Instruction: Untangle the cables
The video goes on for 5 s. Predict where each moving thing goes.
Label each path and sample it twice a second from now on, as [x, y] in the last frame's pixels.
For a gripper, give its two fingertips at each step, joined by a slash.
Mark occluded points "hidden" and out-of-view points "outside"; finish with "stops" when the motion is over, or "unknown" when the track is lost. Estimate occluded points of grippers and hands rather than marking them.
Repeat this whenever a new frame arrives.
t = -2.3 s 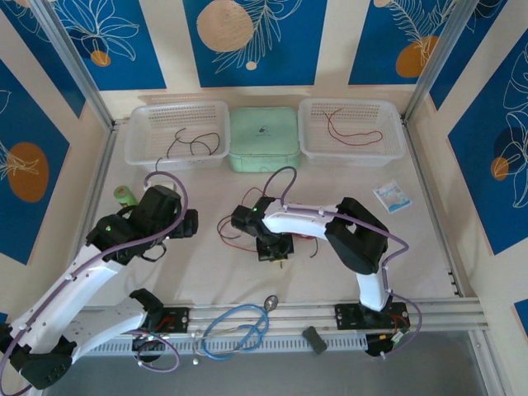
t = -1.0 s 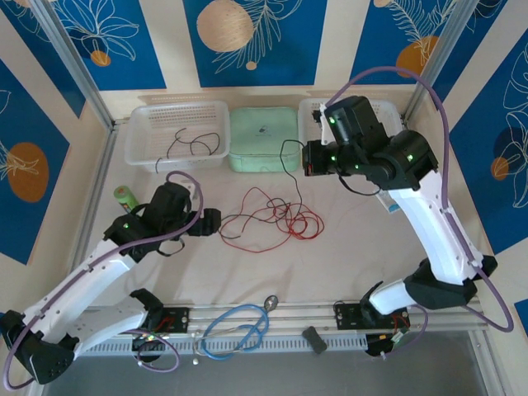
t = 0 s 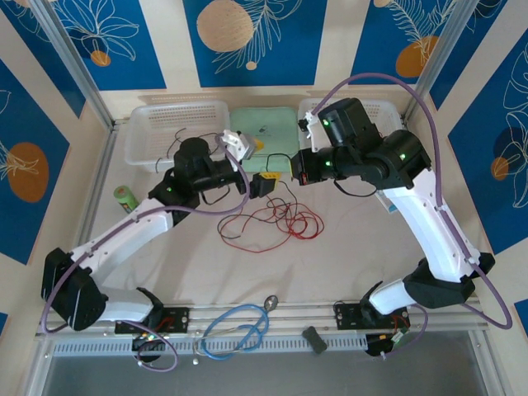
black cable: [284, 183] [282, 179] [278, 173] [272, 173] [269, 171] [254, 158] [214, 118] [181, 111] [179, 125] [183, 139] [182, 146]
robot's left gripper: [263, 147]/[280, 174] [279, 155]/[279, 155] [265, 146]/[265, 146] [260, 148]/[260, 148] [257, 147]/[257, 147] [240, 136]/[240, 136] [192, 96]/[192, 96] [154, 93]/[155, 93] [162, 105]/[163, 105] [163, 141]/[173, 138] [143, 133]/[172, 127]
robot's right gripper: [294, 168]/[294, 167] [297, 169]/[297, 169] [324, 191]/[338, 200] [298, 199]/[307, 213] [295, 206]/[296, 210] [304, 221]/[304, 221] [302, 223]/[313, 237] [305, 219]/[327, 235] [304, 226]/[328, 240] [308, 229]/[333, 242] [308, 227]/[334, 240]

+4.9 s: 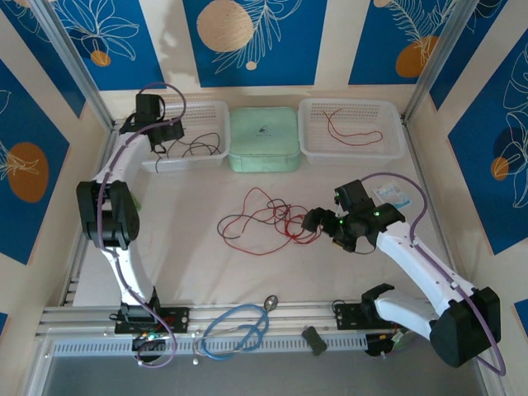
black cable: [252, 216] [252, 216] [252, 216] [252, 216] [252, 216] [252, 216] [253, 216] [259, 211] [256, 213] [247, 223] [242, 226]
long red cable: [274, 224] [274, 224] [274, 224] [274, 224] [274, 224] [274, 224] [274, 224] [277, 224] [272, 226] [263, 229] [259, 232]
robot's left gripper: [146, 135]/[174, 129] [134, 147]/[164, 138] [151, 196]/[180, 188] [153, 217]/[180, 208] [154, 218]/[181, 209] [155, 217]/[181, 209] [156, 217]/[182, 210] [162, 217]/[188, 212] [202, 208]/[221, 214] [241, 206]/[257, 227] [264, 197]/[270, 208]
robot's right gripper: [308, 228]/[334, 241] [303, 234]/[331, 242] [262, 241]/[284, 236] [240, 234]/[253, 231] [242, 230]/[255, 229] [245, 230]/[254, 230] [260, 229]/[261, 229] [264, 226]/[265, 226] [260, 216]/[260, 216] [265, 213]/[265, 213] [268, 216]/[268, 216]

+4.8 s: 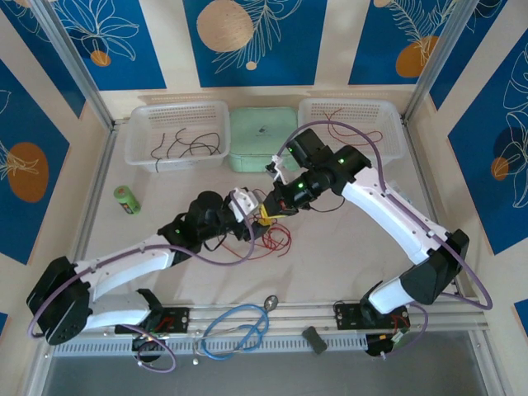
black cable: [243, 225] [239, 226] [238, 224] [236, 226] [233, 228] [227, 237] [235, 237] [243, 232] [249, 234] stops
short red cable: [267, 228] [265, 225] [260, 213] [256, 212] [251, 209] [244, 205] [247, 198] [247, 193] [244, 193] [240, 194] [237, 191]
long red cable: [260, 231] [257, 233] [252, 232] [250, 232] [248, 233] [245, 232] [248, 229] [247, 226] [245, 226] [242, 225] [241, 222]
robot's left gripper: [256, 198]/[270, 219] [267, 202]/[267, 202] [261, 179]/[261, 179] [259, 176]/[259, 177] [257, 172]/[258, 172] [253, 158]/[253, 158] [249, 154]/[250, 155] [245, 151]/[246, 151] stops
robot's right gripper: [265, 216]/[265, 216] [273, 214]/[273, 214] [282, 216]/[296, 220] [262, 222]/[272, 228] [253, 227]/[259, 232] [261, 240]/[261, 240] [273, 240]/[275, 241] [276, 231]/[290, 232] [255, 219]/[271, 221] [242, 213]/[257, 215] [248, 218]/[251, 218]

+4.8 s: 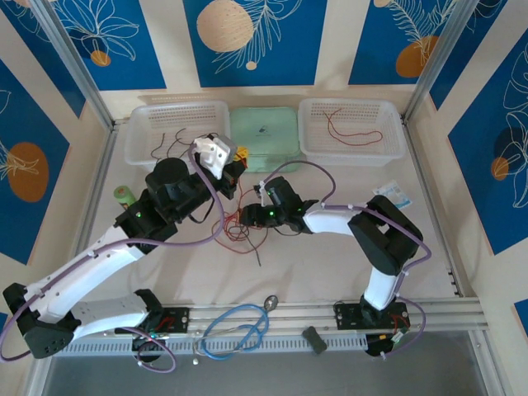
black cable: [248, 236] [252, 229] [239, 226] [243, 222] [250, 220] [252, 219] [255, 216] [269, 215] [289, 212] [297, 214] [291, 222]
short red cable: [238, 194] [236, 187] [227, 188] [229, 189] [233, 189] [233, 187] [235, 180] [235, 177] [233, 171] [231, 172] [230, 182]
long red cable: [240, 224] [243, 218] [237, 218] [238, 219] [239, 219] [240, 219] [242, 218] [247, 216] [250, 211] [250, 211] [245, 217]
robot's left gripper: [246, 151]/[246, 151] [226, 141]/[226, 141] [220, 140]/[220, 140] [226, 141]/[226, 141] [227, 141]/[228, 141] [228, 141]/[228, 141] [210, 129]/[210, 129] [187, 121]/[188, 121] [181, 121]/[181, 121] [171, 122]/[171, 122] [203, 137]/[203, 137]
robot's right gripper: [241, 218]/[251, 218] [271, 214]/[272, 214] [266, 224]/[279, 219] [244, 230]/[256, 220] [243, 215]/[256, 205] [241, 213]/[250, 205] [255, 215]/[256, 214] [282, 224]/[283, 224] [306, 222]/[307, 222] [318, 224]/[318, 224] [297, 217]/[310, 217]

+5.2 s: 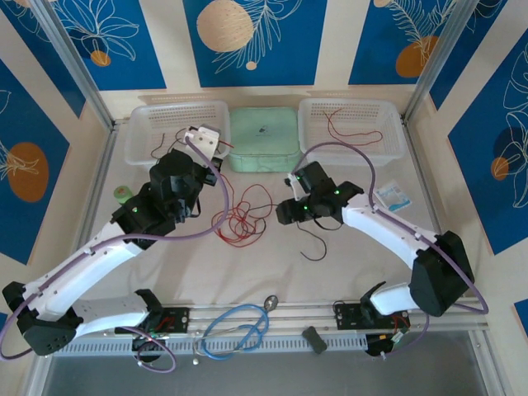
black cable: [289, 225] [289, 228] [289, 229] [288, 229] [289, 230] [293, 234] [295, 241] [269, 243] [269, 243] [271, 245] [284, 247]
short red cable: [230, 187] [232, 187] [232, 187] [232, 187] [227, 183] [227, 183] [231, 178] [219, 178] stops
long red cable: [243, 219] [242, 221] [242, 221] [241, 221] [241, 220] [246, 220] [256, 219] [247, 220] stops
robot's left gripper: [208, 139]/[208, 139] [216, 135]/[216, 135] [219, 133]/[219, 133] [219, 133]/[219, 133] [206, 131]/[206, 132] [188, 138]/[188, 138] [193, 122]/[194, 122] [191, 112]/[191, 112] [195, 114]/[196, 115] [196, 115]/[197, 115] [181, 114]/[181, 114]
robot's right gripper: [283, 215]/[298, 210] [250, 199]/[257, 191] [241, 211]/[246, 202] [239, 212]/[242, 208] [244, 206]/[245, 206] [258, 206]/[260, 206] [273, 204]/[285, 208] [270, 207]/[285, 212] [245, 212]/[262, 217] [236, 222]/[251, 228] [259, 227]/[260, 228]

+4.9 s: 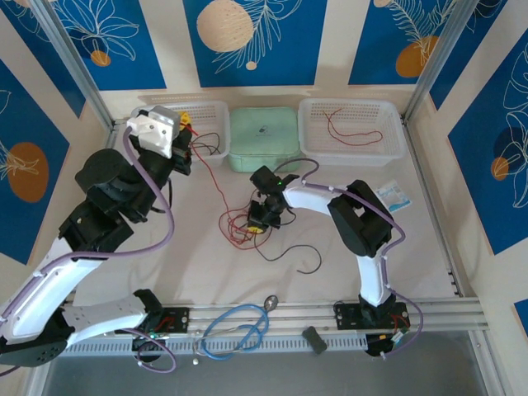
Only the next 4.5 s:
black cable: [280, 247] [300, 247] [328, 240] [330, 236] stops
short red cable: [217, 182] [217, 177] [140, 188] [210, 178] [222, 177] [235, 177] [230, 174] [273, 143] [304, 131] [330, 130]
long red cable: [246, 225] [259, 218] [290, 210] [293, 207] stops
robot's left gripper: [186, 114]/[186, 114] [161, 112]/[161, 112] [128, 114]/[128, 114] [170, 118]/[170, 118] [202, 119]/[202, 119] [214, 122]/[214, 122] [215, 123]/[217, 123] [187, 129]/[225, 148] [186, 148]/[222, 165] [192, 153]/[227, 169]
robot's right gripper: [253, 228]/[254, 229] [278, 222]/[278, 222] [309, 207]/[310, 207] [307, 178]/[325, 178] [279, 190]/[296, 172] [229, 184]/[240, 159] [232, 157]/[232, 157] [273, 119]/[273, 119] [345, 75]/[346, 75] [360, 108]/[360, 108]

